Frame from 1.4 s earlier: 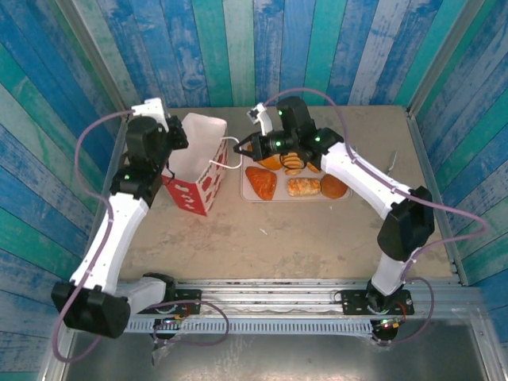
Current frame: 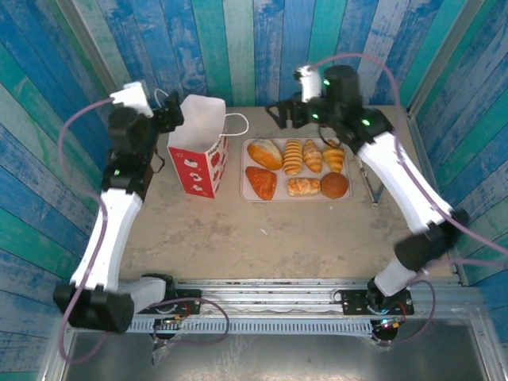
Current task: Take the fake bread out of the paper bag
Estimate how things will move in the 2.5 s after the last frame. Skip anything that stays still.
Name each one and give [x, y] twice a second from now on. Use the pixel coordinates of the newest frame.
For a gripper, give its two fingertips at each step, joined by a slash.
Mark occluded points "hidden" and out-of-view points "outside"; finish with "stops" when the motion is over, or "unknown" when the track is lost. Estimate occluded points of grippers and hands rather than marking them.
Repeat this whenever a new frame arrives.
robot's left gripper: [145, 100]/[175, 93] [137, 173]/[165, 163] [155, 184]/[181, 179] [157, 177]/[183, 173] [153, 173]/[179, 167] [153, 174]/[179, 168]
robot's right gripper: [267, 108]/[293, 97] [363, 168]/[394, 169] [348, 176]/[377, 174] [340, 173]/[367, 168] stops

